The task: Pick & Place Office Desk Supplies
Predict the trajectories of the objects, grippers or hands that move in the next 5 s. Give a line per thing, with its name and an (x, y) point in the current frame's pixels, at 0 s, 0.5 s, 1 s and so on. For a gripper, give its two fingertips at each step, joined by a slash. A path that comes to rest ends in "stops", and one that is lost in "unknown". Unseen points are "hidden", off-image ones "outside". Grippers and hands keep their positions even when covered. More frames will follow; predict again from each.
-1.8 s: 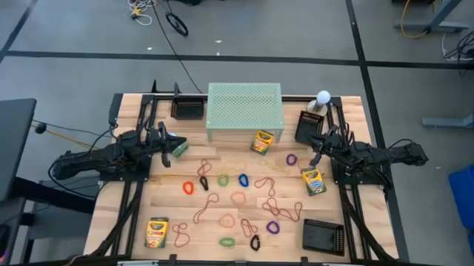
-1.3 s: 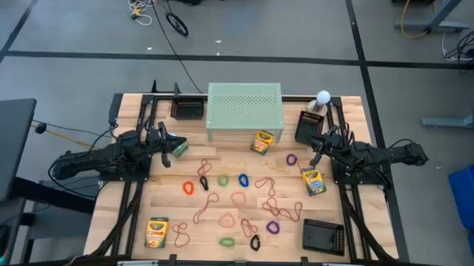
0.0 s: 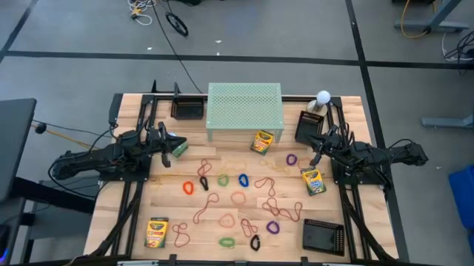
black mesh basket: (309, 129) (309, 129) (309, 129) (309, 129) (309, 129) (309, 128) (309, 126) (310, 114) (278, 90) (247, 85) (235, 89)
robot's right gripper: (303, 134)/(303, 133) (311, 129)/(312, 128) (305, 130)/(305, 130) (321, 137)/(324, 137) (321, 127)/(326, 128) (319, 129)/(324, 131) (321, 128)/(321, 128) (321, 111)/(322, 111) (285, 78)/(286, 78) (239, 72)/(239, 72) (232, 77)/(232, 77)

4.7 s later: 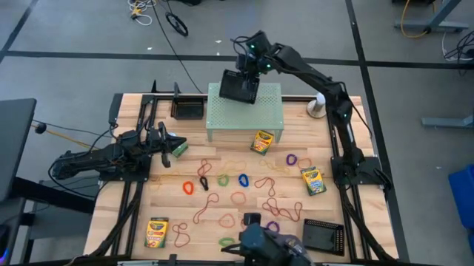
black mesh basket: (239, 87) (232, 90) (229, 93) (229, 94) (229, 94) (229, 94) (229, 94) (229, 92) (228, 90) (226, 86) (225, 84)
robot's right gripper: (238, 76)/(238, 75) (228, 80)/(228, 79) (224, 83)/(224, 80) (225, 81)/(225, 75) (229, 102)/(229, 96) (228, 99)/(230, 90) (230, 100)/(230, 92) (230, 106)/(230, 100) (223, 96)/(223, 96) stops

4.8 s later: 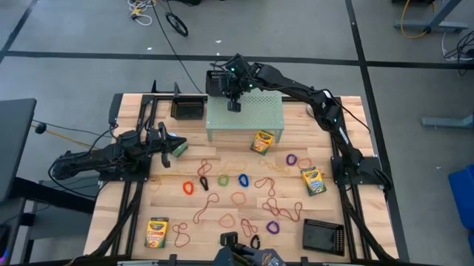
robot's left gripper: (186, 139)/(186, 140) (186, 139)/(186, 140) (186, 139)/(186, 140) (186, 139)/(186, 140) (186, 139)/(186, 140) (186, 139)/(186, 140) (186, 139)/(186, 140) (186, 139)/(186, 140) (182, 133)/(182, 134) (177, 130)/(177, 130) (176, 121)/(177, 121)
robot's right gripper: (223, 95)/(223, 94) (224, 96)/(224, 95) (225, 95)/(225, 94) (225, 96)/(225, 93) (223, 97)/(223, 93) (220, 94)/(221, 88) (229, 114)/(229, 113) (225, 136)/(225, 136) (250, 146)/(251, 146) (253, 137)/(253, 136) (254, 139)/(254, 139)

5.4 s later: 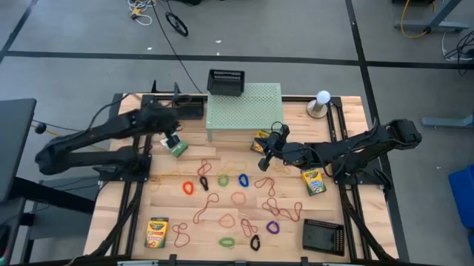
black mesh basket: (187, 109) (184, 109) (180, 109) (177, 109) (173, 112) (210, 156) (229, 171) stops
robot's left gripper: (179, 122)/(181, 125) (185, 112)/(189, 121) (183, 115)/(184, 119) (172, 117)/(173, 118) (168, 123)/(168, 124) (199, 166)/(199, 167) (219, 175)/(219, 176) (223, 175)/(220, 179) (209, 168)/(208, 173) (198, 161)/(198, 162) (199, 159)/(199, 159)
robot's right gripper: (255, 139)/(255, 139) (254, 141)/(255, 141) (254, 142)/(255, 142) (254, 145)/(254, 145) (254, 145)/(254, 145) (254, 145)/(254, 144) (254, 145)/(254, 144) (253, 145)/(254, 145) (251, 151)/(252, 149) (244, 161)/(244, 159) (238, 186)/(237, 179)

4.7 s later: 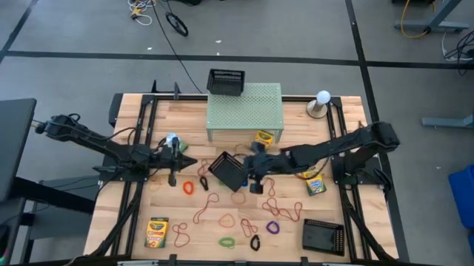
black mesh basket: (230, 171) (230, 171) (230, 175) (248, 184) (253, 186) (254, 185) (250, 183) (246, 180) (244, 173) (253, 142) (262, 112)
blue hair tie: (244, 180) hidden hidden hidden hidden (269, 181) (262, 175) (255, 169) (249, 164) (251, 162) (253, 160)
robot's right gripper: (240, 173)/(240, 168) (239, 190)/(238, 184) (243, 189)/(242, 186) (262, 177)/(260, 174) (270, 181)/(265, 174) (266, 192)/(262, 188) (266, 187)/(261, 182) (257, 189)/(253, 186) (251, 186)/(250, 185) (248, 164)/(247, 163) (270, 104)/(271, 104)

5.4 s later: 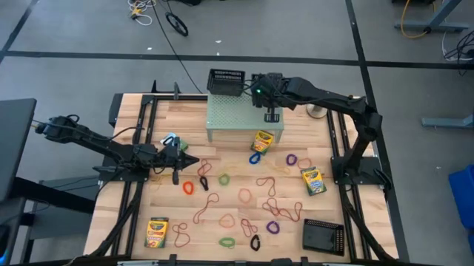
robot's left gripper: (199, 159)/(199, 160) (199, 159)/(199, 160) (199, 159)/(199, 160) (199, 157)/(199, 158) (199, 147)/(199, 147) (199, 102)/(199, 102) (222, 85)/(222, 85) (224, 85)/(224, 85) (225, 89)/(225, 89) (228, 92)/(228, 93) (213, 81)/(213, 81)
robot's right gripper: (267, 98)/(267, 97) (261, 97)/(262, 95) (258, 96)/(259, 92) (266, 102)/(266, 101) (260, 98)/(260, 98) (259, 102)/(260, 102) (259, 103)/(259, 103) (259, 103)/(259, 103) (259, 103)/(259, 102) (259, 103)/(259, 102) (284, 87)/(284, 87)

